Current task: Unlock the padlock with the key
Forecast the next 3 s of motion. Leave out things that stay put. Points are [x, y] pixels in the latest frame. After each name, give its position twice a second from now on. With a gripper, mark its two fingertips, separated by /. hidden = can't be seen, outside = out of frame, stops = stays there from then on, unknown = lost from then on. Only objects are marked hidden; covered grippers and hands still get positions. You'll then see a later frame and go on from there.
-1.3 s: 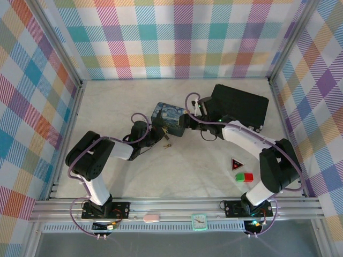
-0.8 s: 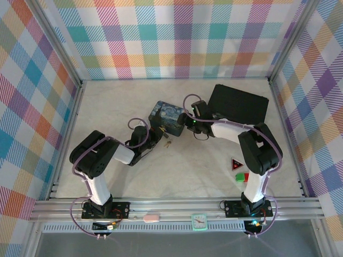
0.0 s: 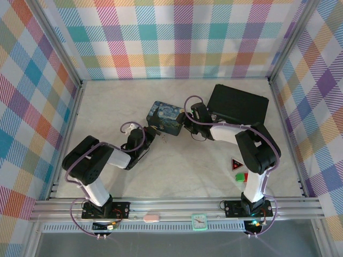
small black padlock: [156, 131] [152, 144] [155, 156] [156, 159] stops
metal keys on ring: [162, 137] [158, 152] [158, 164] [158, 167] stops
robot's left gripper: [154, 128]/[154, 128] [152, 139]/[152, 139] [155, 154]/[155, 154] [151, 153]/[158, 150] [119, 125]/[134, 119] [105, 130]/[121, 126] [105, 131]/[120, 128]
robot's right gripper: [179, 119]/[186, 124] [192, 116]/[205, 117] [216, 121]/[231, 123] [221, 124]/[237, 126] [231, 125]/[247, 127] [229, 125]/[247, 127] [227, 123]/[244, 123]

